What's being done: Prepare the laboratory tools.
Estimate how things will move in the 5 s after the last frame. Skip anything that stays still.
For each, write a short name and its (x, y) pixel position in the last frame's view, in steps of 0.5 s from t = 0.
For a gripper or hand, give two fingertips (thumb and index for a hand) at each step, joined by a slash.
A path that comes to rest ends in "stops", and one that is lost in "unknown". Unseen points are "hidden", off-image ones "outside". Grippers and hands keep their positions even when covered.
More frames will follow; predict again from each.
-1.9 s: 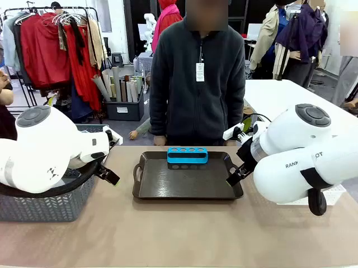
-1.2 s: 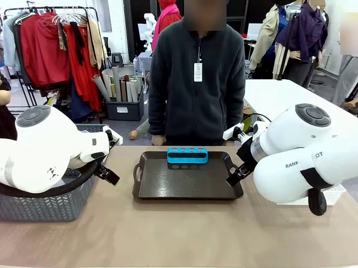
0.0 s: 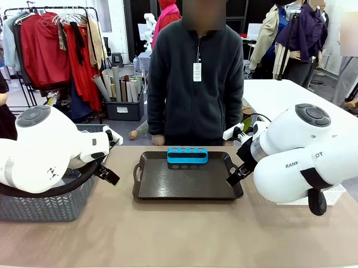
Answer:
robot's left gripper: (117, 185)/(100, 173) (124, 188)/(107, 177) (121, 179)/(106, 168) (121, 179)/(106, 168) (121, 179)/(106, 168) (128, 171)/(116, 162) (119, 140)/(111, 133) (110, 122)/(103, 115) (111, 123)/(103, 115) (111, 105)/(102, 95) (104, 93)/(93, 82)
robot's right gripper: (245, 172)/(227, 185) (249, 170)/(232, 184) (257, 167)/(240, 184) (259, 168)/(241, 185) (256, 169)/(238, 185) (238, 160)/(220, 173) (252, 128)/(235, 138) (265, 106)/(253, 110) (265, 107)/(253, 112) (271, 85)/(258, 93) (276, 72)/(264, 79)

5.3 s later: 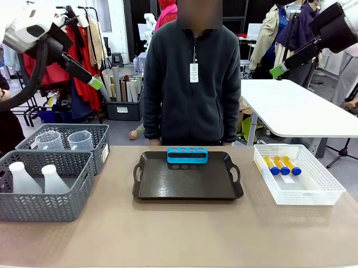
yellow test tube with blue cap: (291, 166) (291, 166) (291, 166) (291, 166) (291, 166) (297, 159) (262, 114) (220, 64) (209, 43) (198, 22) (195, 6)
hand on the right: (223, 155)/(227, 160) (231, 153)/(235, 158) (248, 132)/(252, 137) (270, 137)/(275, 142) (293, 167)/(302, 172) (295, 159)/(306, 162) (264, 109)/(268, 107) (225, 58)/(220, 50) (214, 33)/(207, 27) (203, 10)/(196, 5) outside
robot's left gripper: (101, 87)/(90, 76) (103, 88)/(93, 78) (103, 87)/(93, 77) (103, 87)/(93, 77) (97, 94)/(87, 83) (66, 107)/(51, 98) (29, 123)/(8, 115) (26, 130)/(5, 121) (26, 131)/(5, 122) (22, 150)/(2, 143) (21, 158)/outside

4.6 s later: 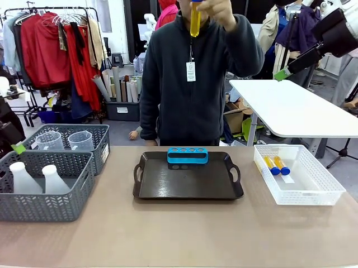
yellow test tube with blue cap: (196, 17) (195, 3) (195, 3) (200, 48) (204, 95) (203, 140) (201, 149) stops
yellow test tube with blue cap: (281, 166) (281, 166) (281, 166) (281, 166) (281, 166) (281, 166) (281, 166) (281, 166) (280, 162) (274, 142) (267, 122)
translucent white conical flask: (25, 183) (25, 183) (25, 183) (25, 183) (25, 183) (25, 183) (26, 177) (27, 152) (19, 121) (21, 112) (23, 102)
hand on the left: (156, 154)/(152, 159) (154, 154)/(150, 160) (154, 155)/(150, 160) (154, 155)/(150, 161) (154, 155)/(150, 161) (152, 155)/(148, 160) (147, 154)/(142, 160) (147, 155)/(143, 161) (152, 153)/(147, 159) (154, 153)/(149, 158) (156, 152)/(152, 158)
hand on the right: (200, 5)/(194, 1) outside outside outside (204, 85)/(202, 83) (200, 133)/(205, 130) (200, 140)/(206, 140) (220, 133)/(234, 141) (261, 138)/(271, 143) (262, 124)/(272, 127) (262, 109)/(272, 111)
robot's left gripper: (20, 152)/outside (22, 160)/(0, 155) (26, 165)/(4, 161) (26, 169)/(3, 167) (27, 172)/(9, 170) (23, 173)/(13, 172) (23, 167)/(13, 166) (27, 140)/(17, 138) (17, 100)/(8, 96) (16, 78)/(7, 74) (16, 79)/(7, 75)

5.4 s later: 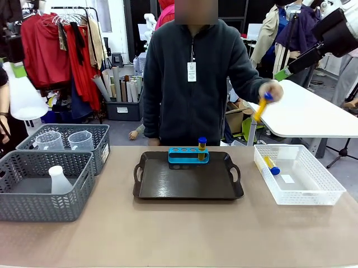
yellow test tube with blue cap: (262, 107) (216, 53) (199, 21) (194, 8) (191, 1) (191, 2) (192, 46) (191, 100) (192, 135) (192, 147) (192, 149)
translucent white conical flask: (25, 94) (71, 83) (118, 91) (137, 99) (148, 105) (153, 108) (170, 120) (174, 120) (170, 115) (168, 115) (171, 122)
hand on the left: (158, 152)/(154, 157) (157, 152)/(153, 158) (157, 153)/(152, 158) (156, 154)/(152, 159) (156, 154)/(151, 160) (156, 154)/(152, 160) (157, 153)/(152, 159) (157, 153)/(152, 158) (156, 152)/(152, 158) (154, 153)/(150, 158) (149, 154)/(145, 160)
hand on the right: (263, 97)/(272, 98) (220, 42)/(217, 35) (205, 9)/(199, 5) outside outside outside (197, 35)/(192, 33) (193, 89)/(191, 87) (192, 126)/(193, 127) (191, 132)/(197, 135) (199, 135)/(210, 139)
robot's left gripper: (25, 75)/(18, 71) (68, 65)/(64, 60) (117, 76)/(116, 70) (148, 91)/(147, 85) (149, 92)/(148, 86) (154, 98)/(154, 92) (175, 114)/(175, 109) (176, 111)/(176, 106) (169, 104)/(169, 99) (168, 105)/(168, 100) (169, 108)/(169, 103)

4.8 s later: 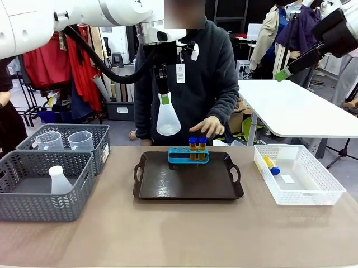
yellow test tube with blue cap: (272, 166) (272, 166) (272, 166) (272, 166) (267, 155) (254, 129) (241, 103) (217, 62) (203, 30) (195, 11) hidden
translucent white conical flask: (168, 116) (177, 131) (187, 146) (196, 156) (201, 162) (201, 164) stops
hand on the left: (151, 153)/(147, 159) (146, 156)/(142, 161) (146, 156)/(142, 161) (153, 152)/(149, 158) (158, 150)/(154, 155) (159, 150)/(155, 155) (160, 150)/(156, 155) (160, 150)/(156, 156) stops
hand on the right: (190, 130)/(202, 132) (213, 143)/(221, 149) (228, 132)/(235, 137) (254, 151)/(262, 158) (265, 151)/(272, 157) (254, 123)/(258, 125) (243, 95)/(243, 93) (221, 54)/(216, 50) (208, 19)/(202, 15) (201, 3)/(195, 2) outside
robot's left gripper: (168, 105)/(168, 101) (177, 120)/(178, 116) (189, 138)/(190, 134) (201, 149)/(202, 144) (203, 157)/(204, 152) (203, 159)/(205, 154) (203, 157)/(206, 148) (202, 145)/(205, 135) (193, 125)/(194, 115) (171, 92)/(166, 82) (143, 70)/(132, 61)

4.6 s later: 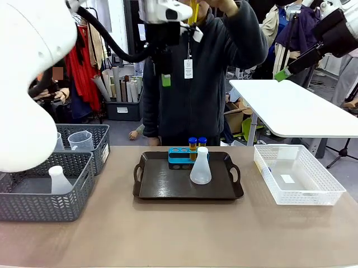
yellow test tube with blue cap: (194, 8) hidden hidden hidden hidden (189, 6) (185, 69) (183, 133) (183, 141) (183, 149) (183, 149)
hand on the left: (158, 151)/(154, 157) (158, 152)/(154, 158) (158, 153)/(153, 158) (158, 153)/(153, 159) (157, 153)/(153, 159) (157, 153)/(153, 159) (158, 152)/(153, 158) (156, 151)/(152, 156) (151, 152)/(147, 157) stops
hand on the right: (199, 0)/(194, 0) outside outside outside outside outside (187, 57)/(183, 54) (183, 124)/(182, 124) (192, 126)/(197, 126) (200, 128)/(213, 128) (221, 129)/(232, 132)
robot's left gripper: (167, 86)/(160, 76) (135, 67)/(123, 58) (91, 65)/(75, 58) (81, 93)/(65, 83) (91, 102)/(75, 89) (89, 100)/(71, 89) (82, 103)/(60, 99) (81, 121)/(58, 119) (83, 124)/(60, 123) (83, 127)/(61, 126) (85, 142)/(63, 141)

